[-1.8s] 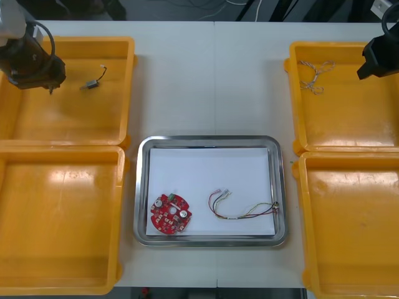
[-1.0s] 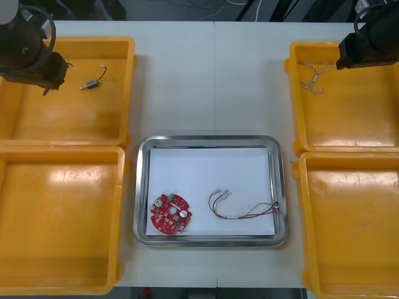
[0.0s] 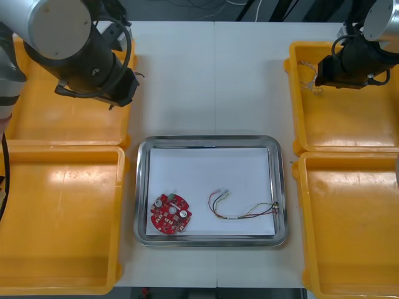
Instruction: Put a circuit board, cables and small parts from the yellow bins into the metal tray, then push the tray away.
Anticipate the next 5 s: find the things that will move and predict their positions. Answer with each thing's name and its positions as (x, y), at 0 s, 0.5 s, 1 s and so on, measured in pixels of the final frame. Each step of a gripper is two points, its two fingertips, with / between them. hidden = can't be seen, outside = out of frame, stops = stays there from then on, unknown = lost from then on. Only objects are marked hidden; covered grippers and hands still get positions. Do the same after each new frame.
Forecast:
blue solenoid with black lead: (120, 95) (151, 119) hidden (170, 165) (170, 169) stops
white twisted cable: (315, 76) (315, 76) (315, 76) (315, 76) (315, 76) (315, 76) (320, 80) (333, 86) (345, 96) (351, 103) (352, 109)
robot's left gripper: (124, 101)/(117, 99) (157, 123)/(150, 122) (168, 151)/(161, 149) (170, 167)/(164, 165) (170, 173)/(164, 171) (176, 173)/(157, 168) (166, 172)/(146, 168) (145, 127)/(123, 126) (109, 95)/(87, 99) (98, 87)/(77, 86) (95, 87)/(78, 81)
robot's right gripper: (316, 86)/(334, 88) (310, 89)/(327, 92) (304, 89)/(321, 93) (303, 90)/(319, 93) (302, 91)/(318, 94) (309, 91)/(310, 91) (311, 96)/(311, 96) (334, 96)/(334, 96) (350, 109)/(350, 109) (357, 117)/(357, 117) (351, 117)/(364, 119)

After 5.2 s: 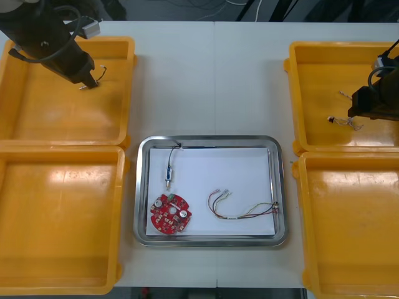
gray solenoid with black lead: (94, 82) (94, 82) (94, 82) (94, 82) (94, 82) (94, 82) (94, 82) (94, 82) (90, 76) (89, 87) (87, 98)
white twisted cable: (352, 111) (352, 111) (351, 112) (351, 112) (351, 112) (351, 112) (351, 112) (351, 112) (352, 110) (356, 97) (359, 85)
robot's left gripper: (93, 87)/(78, 79) (86, 86)/(72, 77) (84, 83)/(72, 72) (97, 90)/(85, 79) (99, 93)/(87, 83) (102, 91)/(89, 81) (99, 88)/(96, 85) (99, 88)/(96, 86) (94, 84)/(91, 81) (87, 94)/(81, 92) (90, 101)/(85, 99)
robot's right gripper: (349, 116)/(368, 118) (359, 109)/(379, 114) (358, 93)/(377, 99) (358, 102)/(376, 109) (356, 105)/(374, 112) (346, 112)/(364, 119) (342, 109)/(360, 116) (348, 111)/(357, 114) (354, 110)/(354, 110) (373, 87)/(373, 87) (374, 71)/(375, 71)

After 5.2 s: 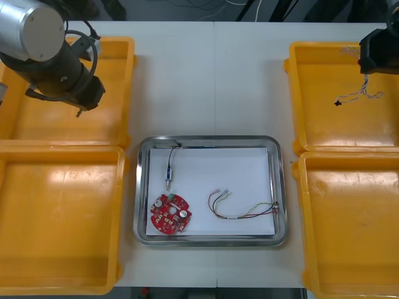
gray solenoid with black lead: (87, 102) (89, 103) (92, 105) (93, 105) (93, 105) (93, 105) (93, 104) (94, 104) (95, 103) (105, 105) (138, 117)
white twisted cable: (361, 80) (327, 105) (293, 130) (262, 154) (245, 168) (241, 167) (236, 166) stops
robot's left gripper: (90, 105)/(85, 103) (93, 108)/(87, 106) (97, 107)/(91, 106) (97, 106)/(91, 105) (96, 106)/(90, 105) (97, 106)/(91, 105) (97, 105)/(91, 104) (97, 105)/(91, 104) (97, 104)/(91, 104) (106, 103)/(100, 102) (141, 112)/(135, 111)
robot's right gripper: (362, 73)/(363, 73) (311, 103)/(312, 103) (284, 126)/(284, 125) (257, 149)/(257, 148) (244, 166)/(244, 166) (238, 164)/(238, 163) (235, 163)/(236, 158) (236, 170)/(241, 151) (251, 143)/(260, 124) (286, 108)/(304, 93) (350, 119)/(373, 113)

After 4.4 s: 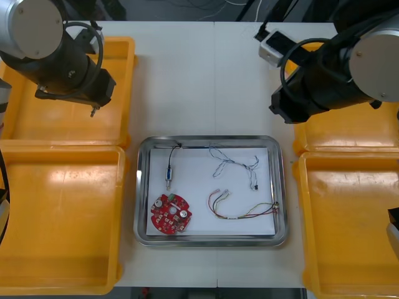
gray solenoid with black lead: (98, 102) (131, 114) (165, 127) (182, 143) (186, 156) (188, 162) (188, 167) stops
robot's left gripper: (102, 103)/(96, 102) (131, 110)/(125, 109) (173, 124)/(167, 124) (187, 143)/(181, 143) (190, 156)/(184, 155) (193, 164)/(187, 163) (198, 166)/(179, 163) (201, 167)/(181, 163) (182, 159)/(160, 157) (148, 135)/(126, 136) (101, 117)/(79, 119)
robot's right gripper: (274, 110)/(290, 93) (337, 117)/(358, 109) (387, 139)/outside outside outside outside outside outside (398, 168)/outside (398, 168)/outside (382, 168)/outside

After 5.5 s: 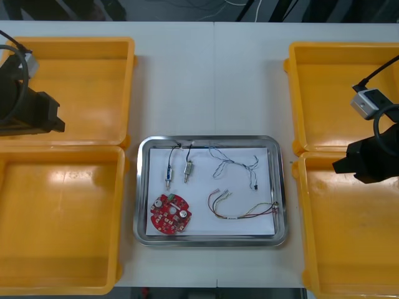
robot's left gripper: (63, 129)/(40, 131) (36, 146)/(12, 150) (28, 161)/(3, 163) stops
robot's right gripper: (336, 168)/(355, 162) (301, 172)/(318, 160) (263, 188)/(276, 170) (249, 204)/(254, 181) (231, 218)/(230, 194) (224, 234)/(221, 211) (218, 246)/(217, 222) (217, 247)/(216, 224) (216, 257)/(215, 233) (212, 257)/(212, 234) (211, 254)/(211, 231)

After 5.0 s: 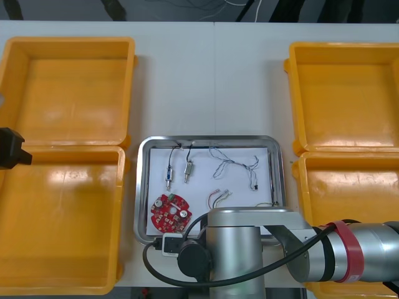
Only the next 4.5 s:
blue solenoid with black lead: (169, 171) (169, 171) (170, 169) (168, 166) (165, 164) (166, 153) (167, 140) (169, 127) (169, 114) (167, 102)
gray solenoid with black lead: (188, 167) (188, 167) (189, 165) (187, 162) (184, 159) (184, 148) (185, 135) (187, 121) (187, 109) (185, 96)
white twisted cable: (234, 166) (234, 166) (235, 164) (233, 160) (230, 157) (230, 146) (230, 134) (231, 121) (231, 110) (228, 98)
metal tray lined with white paper: (210, 191) (210, 191) (210, 188) (209, 185) (206, 181) (206, 169) (207, 155) (209, 141) (208, 127) (205, 114)
red round circuit board: (170, 214) (170, 214) (171, 211) (169, 208) (167, 206) (167, 194) (168, 179) (170, 164) (171, 150) (168, 136)
multicolored wire harness: (239, 207) (239, 207) (240, 205) (238, 201) (235, 198) (235, 185) (235, 171) (237, 157) (236, 143) (232, 130)
robot's right gripper: (211, 254)/(211, 231) (211, 252)/(211, 230) (209, 248)/(210, 232) (208, 241)/(208, 234) (206, 237)/(206, 230) (204, 219)/(204, 213) (208, 205)/(208, 200) (209, 189)/(209, 184) (209, 173)/(209, 168) (204, 158)/(204, 153)

